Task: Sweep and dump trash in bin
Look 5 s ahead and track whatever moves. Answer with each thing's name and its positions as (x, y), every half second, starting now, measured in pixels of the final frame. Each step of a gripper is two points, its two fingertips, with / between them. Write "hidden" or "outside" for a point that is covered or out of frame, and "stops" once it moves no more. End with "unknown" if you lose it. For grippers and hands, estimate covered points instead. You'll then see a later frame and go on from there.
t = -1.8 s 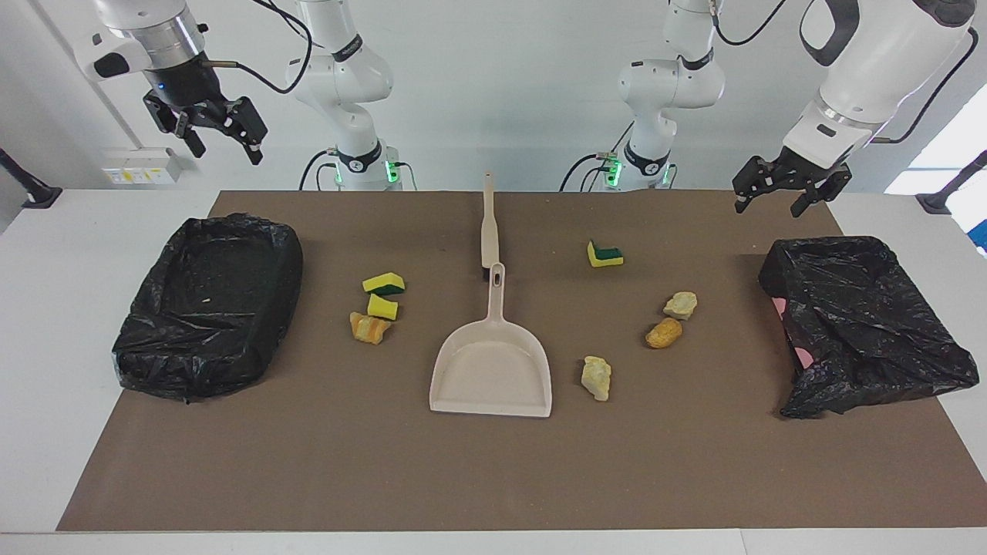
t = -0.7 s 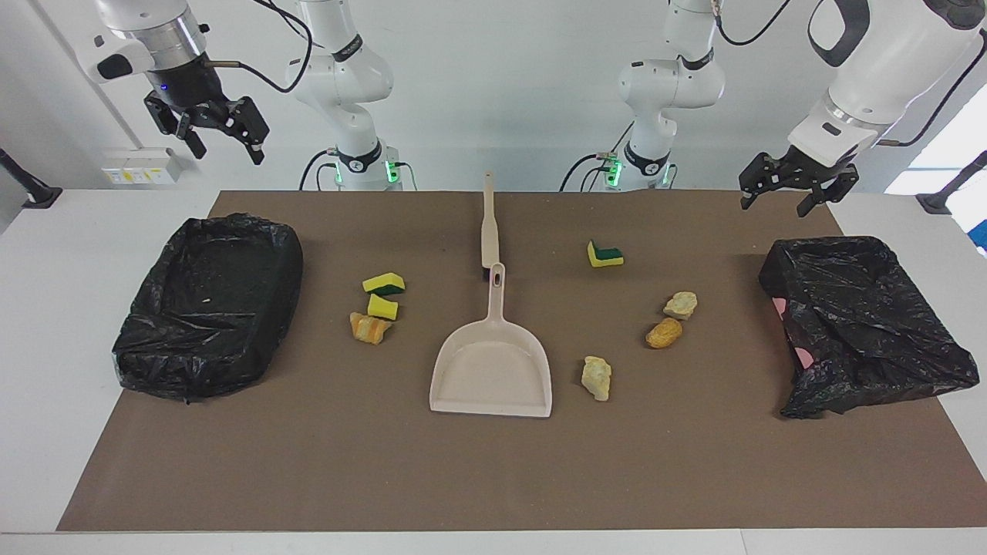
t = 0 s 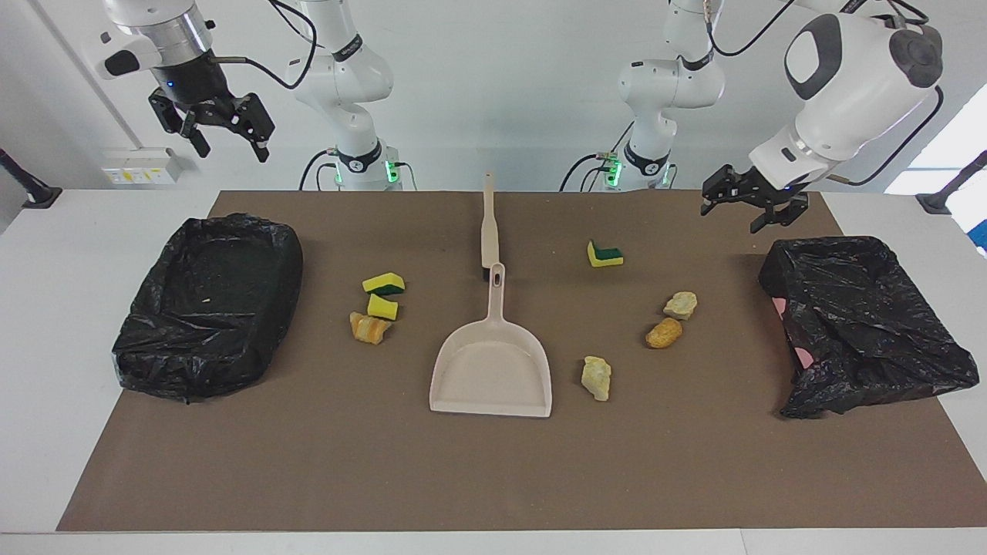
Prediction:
beige hand brush: (489, 231) (489, 231) (489, 231) (489, 231) (489, 231) (481, 231) (509, 228) (564, 243) (636, 278) (706, 309) (736, 319)
robot's left gripper: (701, 214)/(747, 230) (626, 225)/(668, 243) (548, 217)/(586, 232) (484, 195)/(520, 206) (469, 201)/(504, 209) (482, 207)/(492, 210) (506, 201)/(516, 202) (555, 213)/(566, 211) (621, 249)/(633, 246) (694, 278)/(706, 276) (732, 284)/(745, 284)
robot's right gripper: (208, 154)/(262, 158) (208, 153)/(263, 158) (208, 153)/(263, 157) (208, 153)/(263, 157) (213, 149)/(267, 153) (213, 148)/(266, 153) (213, 149)/(266, 153) (257, 171)/(310, 175) (359, 248)/(408, 253) (462, 290)/(506, 293) (478, 302)/(518, 306)

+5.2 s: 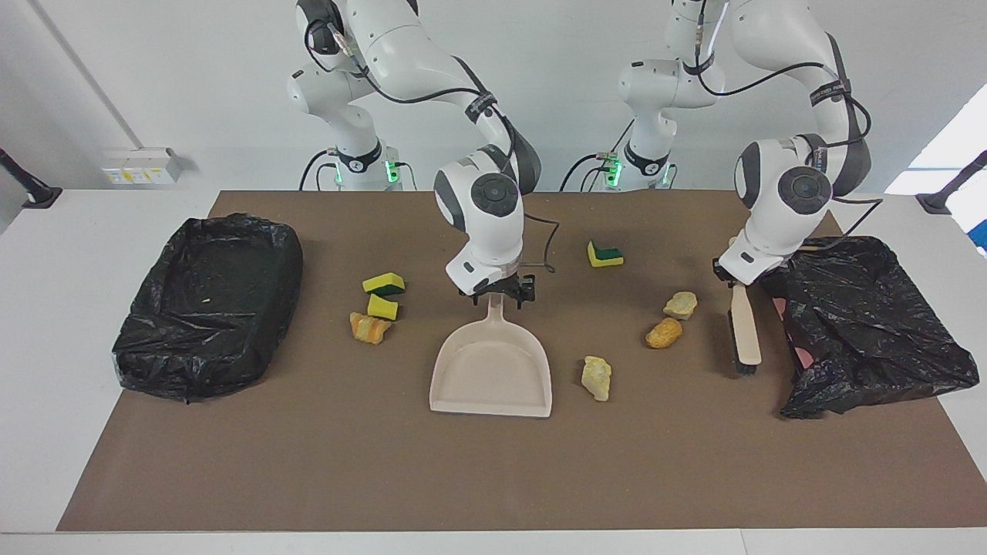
beige dustpan: (492, 359) (510, 362) (514, 325) (508, 298) (512, 284) stops
beige hand brush: (742, 321) (683, 307) (633, 296) (646, 315) (643, 356) (626, 351) (615, 322) (618, 302) (631, 300) (603, 286) (564, 260)
golden-brown nugget: (663, 333) (651, 329) (598, 311) (591, 308) (591, 308) (591, 308) (590, 302) (586, 296) (586, 298) (569, 286) (528, 257)
pale yellow food chunk: (595, 378) (595, 378) (595, 378) (595, 378) (595, 377) (587, 362) (575, 330) (568, 323) (569, 322) (548, 311) (503, 283)
pale yellow food chunk: (680, 305) (665, 301) (620, 290) (618, 294) (618, 294) (618, 294) (618, 294) (618, 293) (622, 293) (633, 289) (638, 291)
robot's left gripper: (726, 284)/(739, 285) (689, 276)/(700, 279) (639, 266)/(649, 271) (655, 284)/(667, 290) (654, 324)/(666, 330) (647, 328)/(657, 336) (638, 304)/(645, 314) (641, 274)/(649, 283) (648, 272)/(658, 277) (619, 262)/(629, 268) (573, 237)/(581, 244)
robot's right gripper: (485, 305)/(510, 307) (485, 305)/(499, 303) (460, 294)/(468, 283) (452, 296)/(455, 284) (459, 282)/(461, 271) stops

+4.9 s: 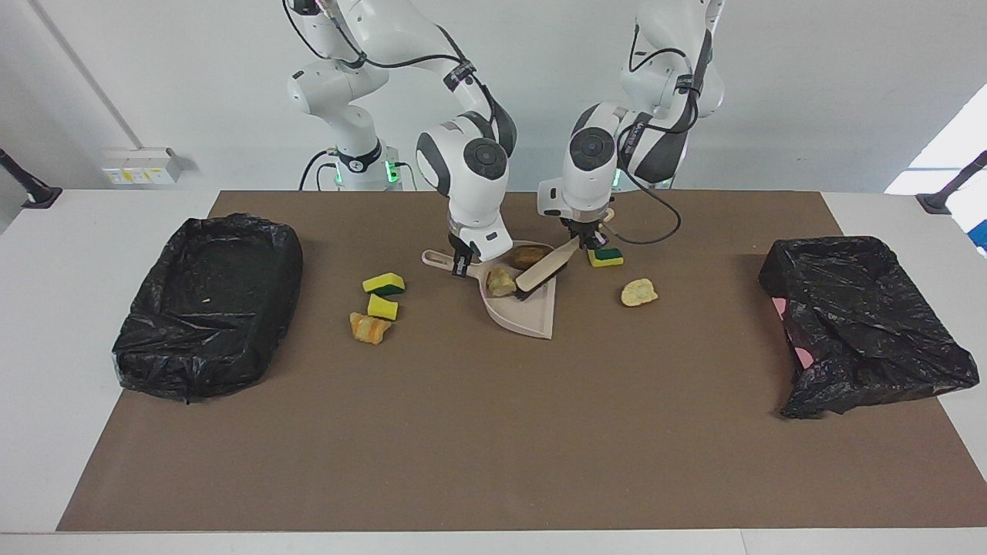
beige hand brush: (557, 259) (584, 262) (628, 251) (635, 246) (612, 250) (567, 258) (546, 267) (583, 285) (622, 296) (580, 286) (565, 282)
yellow-green sponge: (605, 254) (605, 254) (605, 254) (605, 254) (586, 259) (551, 260) (525, 266) (525, 276) stops
golden-brown nugget: (527, 256) (529, 260) (529, 261) (529, 261) (529, 261) (517, 262) (498, 272) (493, 279) stops
pale yellow food chunk: (501, 282) (507, 287) (509, 288) (509, 288) (509, 288) (509, 289) (514, 298) (517, 304) (515, 304) (512, 305) (497, 303)
pale yellow food chunk: (638, 291) (638, 291) (638, 291) (638, 291) (618, 304) (598, 313) (595, 310) (594, 311) (582, 309) (548, 301) (523, 299)
robot's left gripper: (575, 238)/(582, 246) (595, 234)/(605, 240) (634, 211)/(646, 210) (633, 209)/(643, 205) (590, 226)/(600, 223) (558, 232)/(568, 232) (521, 238)/(532, 239) (564, 257)/(575, 256) (627, 273)/(638, 272) (584, 265)/(595, 267) (559, 253)/(569, 255)

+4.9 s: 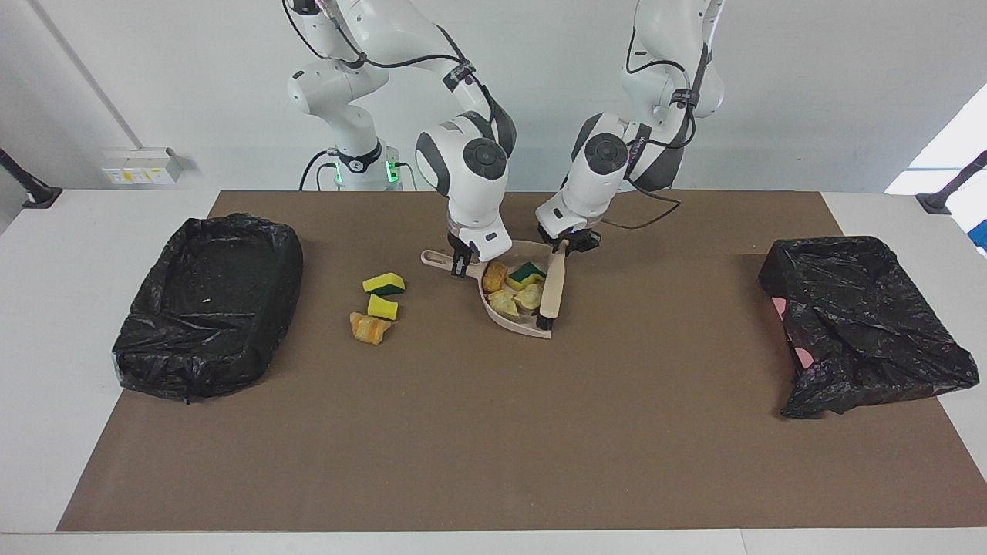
beige dustpan: (512, 284) (489, 286) (436, 282) (334, 273) (240, 260) (181, 244) (170, 247) (171, 255) (159, 251) (161, 235) (211, 243)
beige hand brush: (554, 279) (595, 290) (604, 289) (561, 261) (537, 244) stops
yellow-green sponge: (526, 276) (505, 279) (455, 274) (357, 263) (266, 250) (207, 235) (208, 241) (244, 248) (268, 240) (267, 240) hidden
golden-brown nugget: (493, 276) (471, 277) (417, 271) (318, 260) (226, 246) (165, 230) (169, 235) (213, 252) (246, 263) (244, 264) hidden
pale yellow food chunk: (504, 302) (479, 306) (420, 304) (312, 297) (214, 281) (158, 265) (167, 271) (206, 287) (226, 296) (214, 302) (216, 302)
pale yellow food chunk: (529, 298) (507, 301) (454, 297) (351, 288) (254, 275) (198, 259) (205, 263) (235, 279) (258, 291) stops
robot's left gripper: (554, 250)/(564, 253) (594, 267)/(605, 269) (605, 267)/(616, 268) (544, 229)/(554, 228) (523, 218)/(533, 217) (525, 226)/(553, 225) (573, 253)/(612, 256) (666, 255)/(711, 262) (738, 247)/(785, 252) (775, 243)/(821, 243) (793, 209)/(846, 206)
robot's right gripper: (458, 276)/(461, 265) (453, 277)/(457, 266) (384, 267)/(390, 255) (267, 254)/(277, 243) (177, 240)/(188, 229) (102, 214)/(113, 203) (93, 226)/(100, 214) (98, 238)/(103, 225) (85, 233)/(90, 220) (63, 180)/(73, 168) (146, 183)/(164, 178)

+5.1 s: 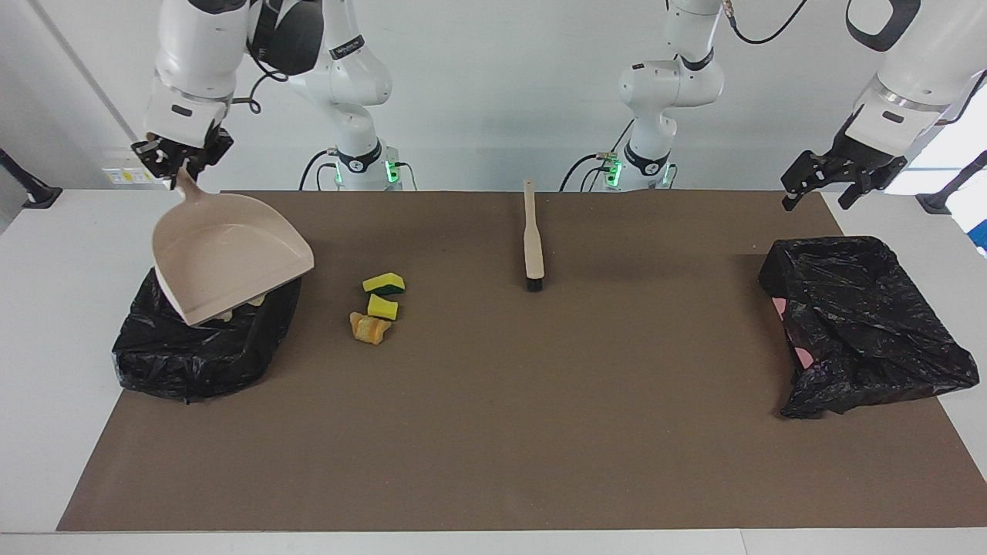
beige dustpan: (225, 250) (282, 268) (379, 293) (482, 331) (534, 364) (544, 370) stops
beige hand brush: (532, 237) (532, 237) (532, 237) (532, 237) hidden hidden (532, 237) (532, 237) (532, 237) (532, 237) (511, 233)
robot's left gripper: (790, 207)/(843, 204) (773, 203)/(826, 202) (773, 203)/(826, 202) (773, 203)/(825, 202) (771, 203)/(824, 202) (771, 203)/(823, 202) (770, 203)/(823, 202) (770, 203)/(823, 202) (743, 212)/(793, 216) (702, 239)/(751, 243) (655, 269)/(702, 272)
robot's right gripper: (169, 185)/(187, 181) (253, 201)/(271, 199) (372, 229)/(388, 229) (477, 268)/(492, 269) (530, 310)/(544, 310) (529, 315)/(562, 315) (517, 270)/(561, 268) (511, 202)/(550, 199) (510, 210)/(546, 207) (518, 208)/(539, 206) (521, 211)/(531, 210)

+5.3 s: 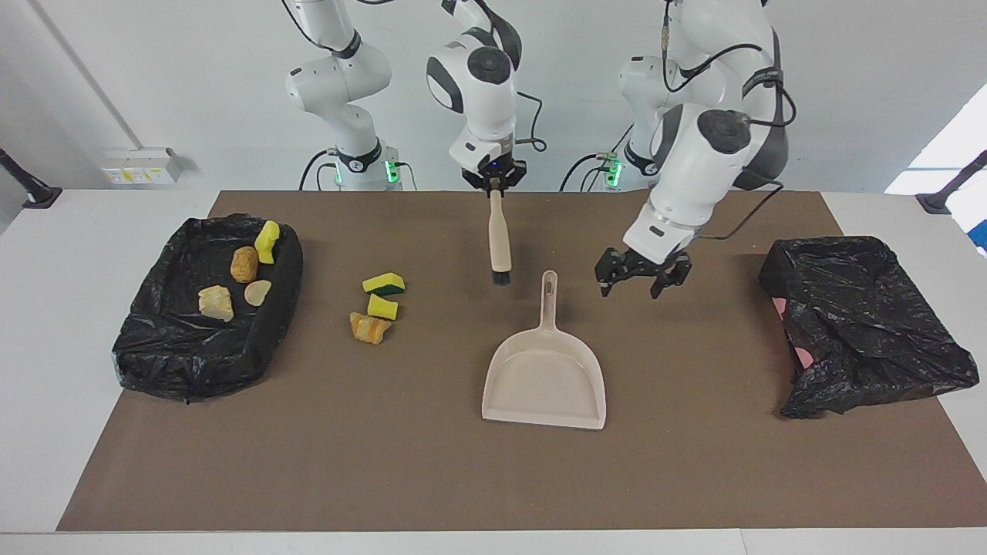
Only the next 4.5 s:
beige dustpan: (544, 370) (544, 370) (544, 370) (559, 375) (577, 381) (557, 358) (540, 317) (518, 298) (500, 288) (505, 295)
beige hand brush: (498, 230) (412, 251) (334, 279) (351, 283) (372, 282) (366, 269) (376, 269) (413, 272) (445, 274) (424, 273)
yellow-green sponge: (384, 284) (384, 284) (384, 284) (392, 284) (401, 285) (408, 285) (410, 285) (443, 287) (480, 288) (497, 289)
small yellow sponge piece: (382, 307) (382, 307) (382, 307) (390, 305) (400, 304) (414, 301) (416, 301) (447, 303) (482, 306) (505, 313)
small croissant piece: (370, 327) (370, 327) (370, 327) (379, 328) (390, 328) (405, 326) (407, 325) (425, 334) (444, 342) (444, 342)
robot's left gripper: (603, 294)/(649, 296) (534, 304)/(577, 307) (525, 303)/(559, 306) (549, 302)/(563, 303) (582, 305)/(597, 308) (598, 296)/(611, 304) (605, 280)/(612, 291) (562, 258)/(566, 269) (559, 265)/(563, 275) (564, 267)/(568, 278)
robot's right gripper: (489, 195)/(499, 194) (371, 202)/(383, 201) (323, 238)/(336, 237) (338, 244)/(350, 244) (370, 242)/(381, 241) (364, 228)/(375, 228) (364, 226)/(375, 226) (392, 237)/(403, 235) (441, 239)/(451, 236) (409, 233)/(420, 230)

